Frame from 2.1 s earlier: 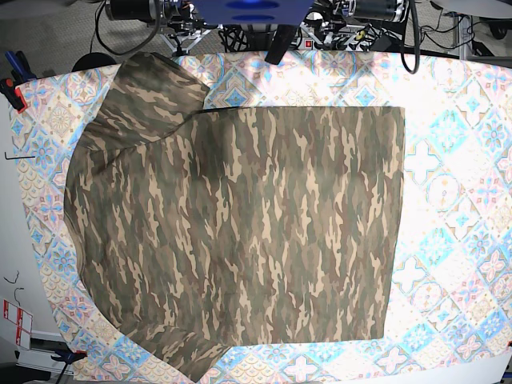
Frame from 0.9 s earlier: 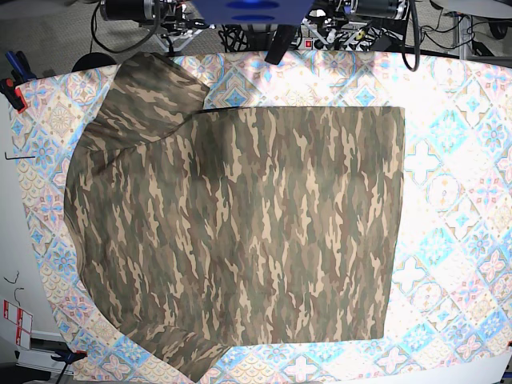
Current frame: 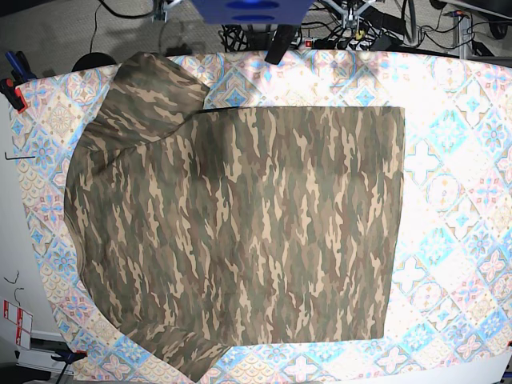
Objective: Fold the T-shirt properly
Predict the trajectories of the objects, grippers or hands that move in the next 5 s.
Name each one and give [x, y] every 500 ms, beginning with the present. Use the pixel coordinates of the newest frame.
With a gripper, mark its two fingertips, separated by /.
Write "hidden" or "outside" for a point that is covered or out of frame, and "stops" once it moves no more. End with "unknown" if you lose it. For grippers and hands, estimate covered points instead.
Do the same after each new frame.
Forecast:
robot's left gripper: [338, 11]/[338, 11] [344, 6]/[344, 6] [347, 33]/[346, 33] [353, 49]/[353, 49] [360, 104]/[360, 104] [414, 105]/[414, 105] [427, 134]/[415, 136] [439, 122]/[418, 125] [439, 121]/[418, 125] [443, 122]/[422, 126] [430, 120]/[411, 121]
robot's right gripper: outside outside outside [136, 14]/[133, 14] [115, 58]/[111, 58] [107, 87]/[103, 88] [109, 116]/[100, 116] [123, 119]/[93, 117] [132, 106]/[106, 99] [135, 96]/[111, 90] [158, 99]/[133, 95]

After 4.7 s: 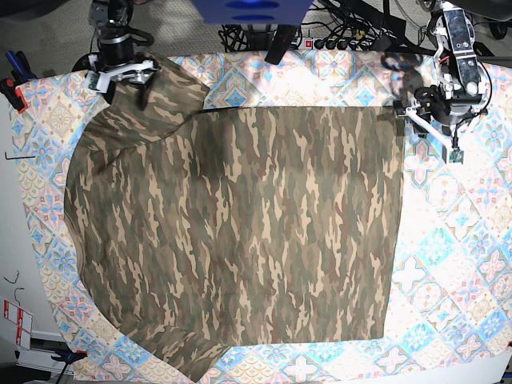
robot's left gripper: [439, 128]/[418, 129] [414, 121]/[395, 119] [391, 118]/[373, 113] [380, 110]/[367, 105] [368, 105]/[364, 103] [354, 94]/[351, 93] [378, 92]/[375, 91] [401, 107]/[399, 106] [422, 134]/[419, 133] [407, 97]/[389, 90] [386, 69]/[361, 63]
robot's right gripper: [154, 99]/[129, 94] [158, 97]/[133, 93] [157, 94]/[132, 91] [164, 92]/[144, 92] [154, 89]/[152, 90] [156, 95]/[153, 96] [126, 107]/[123, 108] [106, 120]/[103, 120] [99, 132]/[96, 132] [99, 133]/[96, 134] [106, 130]/[103, 130]

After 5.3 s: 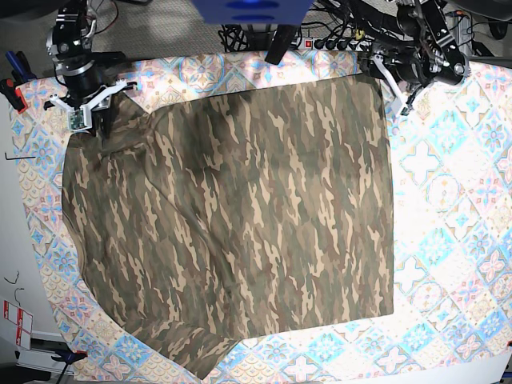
camouflage T-shirt: [230, 214] [230, 214] [229, 215] [229, 215] [229, 214] [230, 214] [230, 214] [230, 215] [228, 220] [229, 234] [230, 247]
robot's left gripper: [378, 65]/[356, 60] [368, 70]/[365, 69] [366, 103]/[363, 102] [372, 105]/[369, 104] [399, 84]/[375, 77] [378, 72]/[356, 68] [371, 77]/[350, 72] [366, 74]/[363, 73] [367, 119]/[366, 118] [400, 125]/[399, 124] [424, 171]/[422, 171]
robot's right gripper: [107, 129]/[104, 130] [106, 129]/[103, 130] [105, 130]/[102, 130] [106, 130]/[103, 130] [107, 129]/[104, 130] [111, 128]/[108, 128] [112, 126]/[109, 126] [113, 125]/[109, 126] [114, 126]/[111, 126] [96, 135]/[93, 135] [94, 168]/[91, 168]

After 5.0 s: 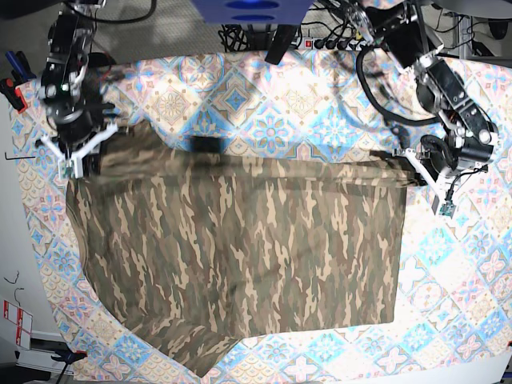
camouflage T-shirt: [230, 247] [233, 251] [235, 255] [237, 260] stops
robot's left gripper: [425, 171]/[424, 170] [422, 184]/[420, 184] [408, 199]/[407, 199] [389, 207]/[387, 206] [374, 218]/[373, 218] [378, 232]/[375, 232] [386, 234]/[358, 235] [421, 224]/[392, 225] [415, 209]/[385, 207] [415, 212]/[386, 210] [391, 199]/[362, 198]
robot's right gripper: [95, 162]/[92, 163] [100, 202]/[97, 202] [104, 231]/[101, 232] [126, 240]/[123, 240] [134, 261]/[131, 261] [134, 284]/[116, 283] [142, 294]/[119, 299] [88, 266]/[60, 264] [85, 218]/[57, 214] [105, 205]/[79, 199] [106, 204]/[79, 198]

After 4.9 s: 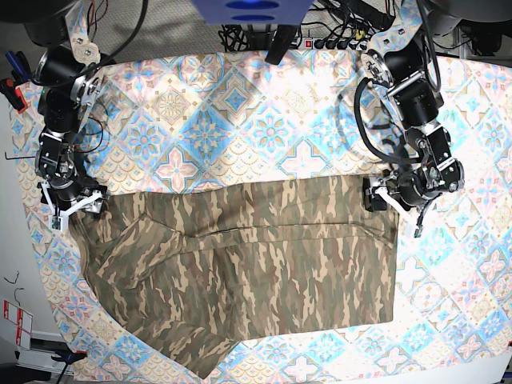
camouflage T-shirt: [239, 262] [235, 248] [232, 234] [229, 215] [231, 184] [233, 169] [233, 165] stops
robot's left gripper: [395, 200]/[366, 199] [361, 189]/[358, 188] [362, 166]/[360, 166] [376, 131]/[374, 130] [394, 106]/[392, 105] [398, 86]/[396, 86] [410, 97]/[400, 94] [417, 99]/[396, 92] [434, 127]/[412, 120] [444, 174]/[422, 168] [418, 193]/[398, 186]
robot's right gripper: [106, 204]/[79, 199] [103, 199]/[97, 199] [96, 178]/[93, 178] [93, 142]/[89, 143] [86, 110]/[83, 110] [82, 93]/[78, 93] [84, 89]/[73, 91] [79, 97]/[56, 100] [63, 113]/[40, 117] [83, 171]/[60, 177] [126, 223]/[104, 231]

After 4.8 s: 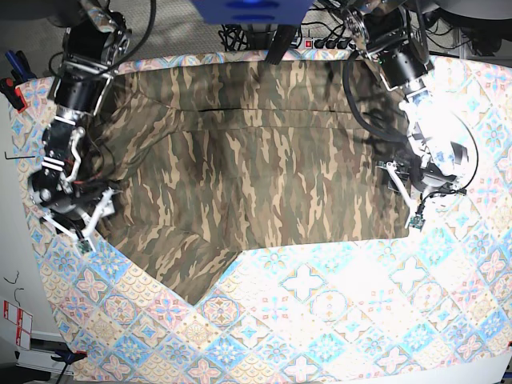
robot's left gripper: [420, 191]/[399, 184] [418, 199]/[397, 193] [418, 191]/[397, 185] [425, 186]/[404, 181] [441, 196]/[421, 191] [424, 220]/[405, 220] [408, 219]/[391, 221] [382, 225]/[365, 227] [376, 218]/[375, 219] [383, 215]/[381, 215] [386, 216]/[385, 216]
robot's right gripper: [106, 207]/[83, 214] [150, 249]/[130, 256] [157, 262]/[136, 267] [122, 227]/[102, 230] [140, 221]/[120, 224] [141, 219]/[121, 222] [141, 219]/[121, 222] [141, 218]/[121, 221] [134, 220]/[131, 220] [129, 222]/[127, 222] [108, 222]/[106, 223]

